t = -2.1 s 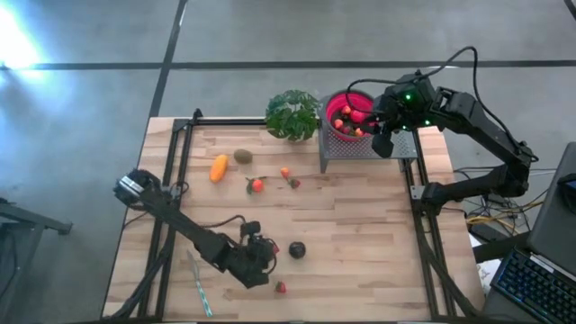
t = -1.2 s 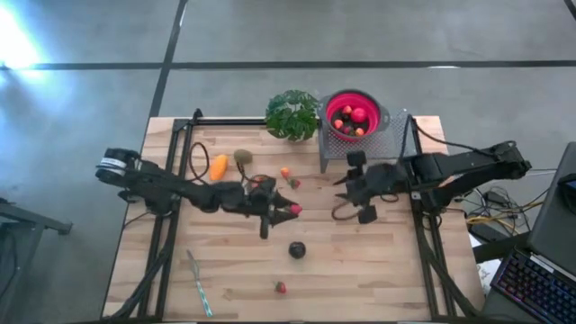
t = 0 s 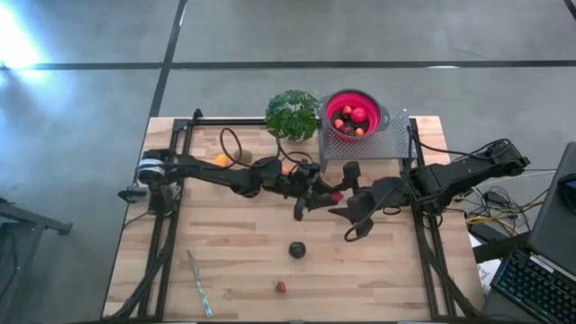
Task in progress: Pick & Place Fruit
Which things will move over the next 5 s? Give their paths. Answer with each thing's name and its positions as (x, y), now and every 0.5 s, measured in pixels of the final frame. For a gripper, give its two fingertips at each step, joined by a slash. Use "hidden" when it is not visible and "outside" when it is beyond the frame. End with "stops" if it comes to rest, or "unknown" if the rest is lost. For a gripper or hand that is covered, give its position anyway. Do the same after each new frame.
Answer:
red strawberry: (336, 196) (336, 197) (336, 198) (347, 176) (359, 123) hidden hidden hidden hidden (349, 123) (349, 123)
robot's left gripper: (340, 194)/(338, 201) (339, 193)/(337, 201) (339, 191)/(336, 204) (336, 187)/(333, 204) (335, 198)/(332, 218) (330, 201)/(329, 220) (329, 202)/(328, 221) (329, 202)/(328, 221) (328, 202)/(328, 221) (328, 202)/(327, 221) (323, 204)/(322, 223)
robot's right gripper: (329, 210)/(325, 193) (329, 205)/(327, 196) (330, 204)/(328, 195) (341, 189)/(340, 179) (353, 124)/(356, 116) (353, 113)/(357, 107) (351, 116)/(354, 111) (350, 117)/(354, 111) (349, 119)/(356, 110) (354, 111)/(360, 101) (359, 120)/(364, 109)

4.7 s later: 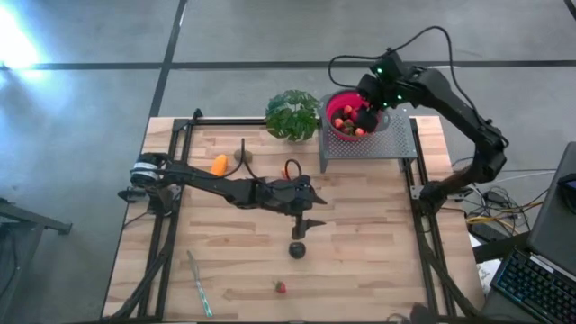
orange-red fruit with leaves: hidden hidden hidden (256, 185) (256, 185) (256, 185) (260, 185) (276, 184) (293, 182) (300, 183) (302, 184)
robot's left gripper: (326, 203)/(326, 222) (315, 201)/(316, 220) (272, 174)/(278, 190) (257, 169)/(265, 182) (251, 174)/(261, 186) (255, 180)/(264, 191) (256, 182)/(261, 189) (269, 181)/(274, 187) (305, 185)/(306, 192) stops
robot's right gripper: (356, 112)/(362, 102) (360, 130)/(364, 118) (362, 139)/(364, 128) (361, 138)/(364, 126) (361, 138)/(364, 126) (361, 138)/(364, 126) (361, 137)/(364, 127) (361, 140)/(364, 129) (354, 171)/(354, 161) (332, 194)/(330, 181) (319, 192)/(318, 181)

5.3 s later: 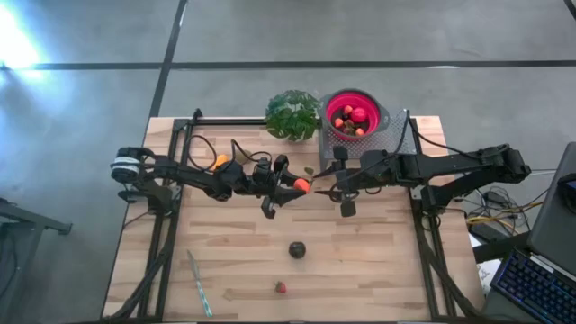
orange-red fruit with leaves: (302, 184) (305, 184) (305, 184) (305, 186) (330, 139) (341, 118) (344, 113) (346, 109) (348, 109) (346, 114) (344, 117)
robot's right gripper: (315, 191)/(313, 178) (312, 185)/(312, 178) (312, 181)/(312, 180) (313, 179)/(313, 179) (336, 150)/(336, 150) (364, 104)/(364, 104) (362, 105)/(362, 105) (361, 106)/(361, 106) (363, 111)/(363, 111) (363, 115)/(364, 113) (364, 114)/(368, 106)

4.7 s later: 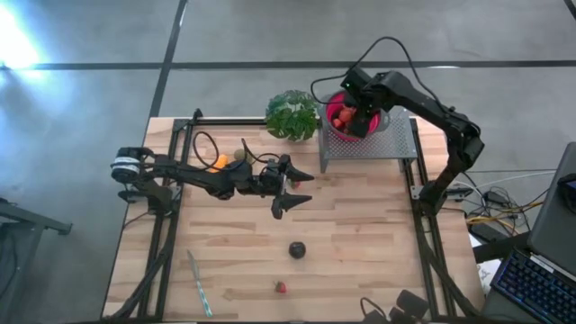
robot's left gripper: (314, 178)/(312, 197) (314, 179)/(313, 198) (314, 185)/(312, 203) (306, 202)/(304, 220) (290, 224)/(288, 241) (277, 263)/(272, 282) (280, 276)/(273, 295) (281, 278)/(274, 296) (277, 276)/(271, 291) (279, 280)/(275, 288) (277, 282)/(275, 287)
robot's right gripper: (362, 116)/(364, 111) (366, 111)/(371, 103) (363, 119)/(367, 112) (368, 153)/(370, 147) (364, 163)/(366, 158) (357, 163)/(359, 155) stops

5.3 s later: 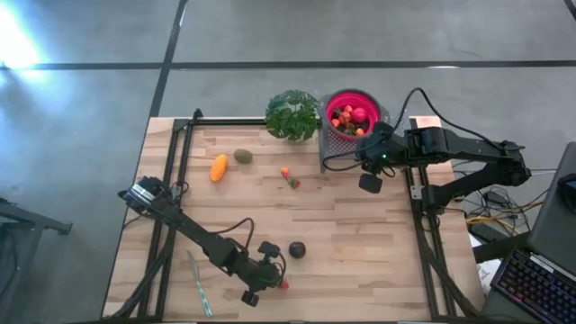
red strawberry: (283, 283) (285, 278) (306, 247) (327, 217) (331, 207) (333, 200) (333, 198) (335, 196) (348, 149) (357, 112) hidden
robot's left gripper: (277, 281)/(277, 283) (280, 277)/(280, 277) (299, 245)/(299, 245) (320, 216)/(320, 216) (323, 202)/(323, 202) (327, 201)/(327, 201) (327, 201)/(327, 201) (327, 199)/(327, 205) (327, 193)/(327, 212) stops
robot's right gripper: (355, 160)/(357, 156) (355, 161)/(357, 155) (343, 187)/(343, 177) (341, 208)/(340, 195) (337, 212)/(336, 195) (331, 207)/(330, 190) (331, 202)/(330, 194) (331, 202)/(330, 194) (343, 161)/(344, 153) (353, 112)/(357, 106) (354, 113)/(359, 107)

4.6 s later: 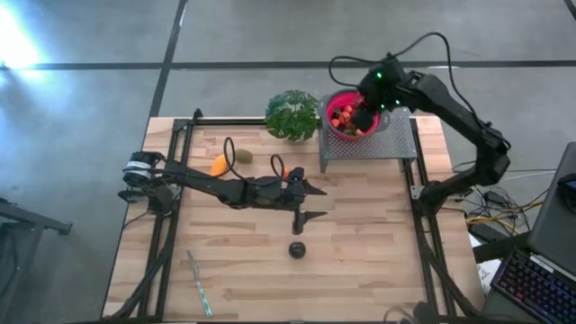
red strawberry: (358, 105) hidden hidden hidden (364, 125) stops
robot's left gripper: (326, 194)/(327, 212) (326, 194)/(327, 212) (326, 194)/(327, 212) (325, 195)/(326, 213) (313, 188)/(315, 205) (294, 173)/(297, 188) (290, 174)/(292, 188) (288, 176)/(290, 186) (289, 178)/(290, 187) stops
robot's right gripper: (355, 110)/(360, 104) (354, 114)/(358, 109) (353, 117)/(359, 110) (356, 112)/(363, 103) (362, 128)/(367, 117) (365, 132)/(369, 121) stops

